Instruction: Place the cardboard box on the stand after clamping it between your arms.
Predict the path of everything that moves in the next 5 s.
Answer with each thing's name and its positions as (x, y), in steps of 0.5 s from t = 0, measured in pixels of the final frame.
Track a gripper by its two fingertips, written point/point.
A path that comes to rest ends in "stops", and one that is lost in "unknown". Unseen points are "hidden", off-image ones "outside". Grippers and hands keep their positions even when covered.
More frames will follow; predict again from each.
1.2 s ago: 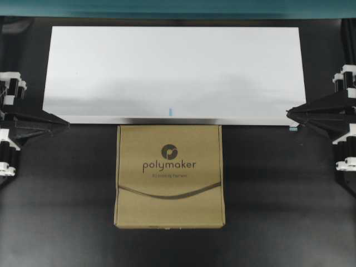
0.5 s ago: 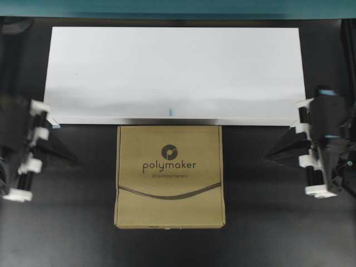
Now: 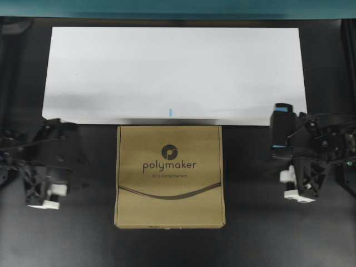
brown Polymaker cardboard box: (170, 177) (170, 177) (169, 177) (168, 175) (167, 173) (166, 145) (167, 122) (168, 106) (170, 89) (171, 72) (172, 67)
robot's left gripper: (98, 163)/(94, 185) (112, 164)/(106, 199) (124, 164)/(117, 198) (126, 162)/(121, 196) (129, 158)/(124, 192) (122, 123)/(121, 161) (123, 99)/(121, 137) (127, 86)/(126, 122) (129, 73)/(130, 108) (128, 52)/(132, 85) (132, 44)/(133, 78)
robot's right gripper: (261, 180)/(261, 163) (239, 196)/(237, 162) (221, 199)/(218, 166) (211, 198)/(209, 164) (214, 197)/(212, 163) (217, 174)/(218, 135) (216, 153)/(217, 115) (213, 134)/(214, 97) (213, 115)/(214, 79) (211, 98)/(214, 64) (213, 88)/(214, 53)

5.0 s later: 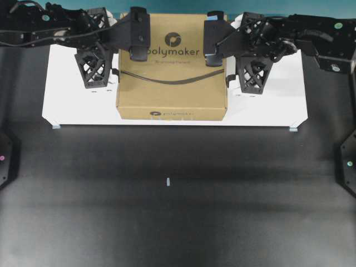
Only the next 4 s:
robot's left gripper: (132, 44)/(133, 78) (128, 42)/(129, 76) (112, 36)/(115, 71) (94, 56)/(99, 94) (74, 74)/(79, 114) (46, 77)/(49, 118) (47, 80)/(48, 123) stops
robot's right gripper: (213, 88)/(214, 53) (219, 87)/(221, 54) (235, 80)/(240, 45) (243, 101)/(250, 65) (260, 118)/(266, 79) (302, 123)/(305, 82) (308, 130)/(307, 88) (308, 136)/(306, 95) (307, 137)/(305, 96)

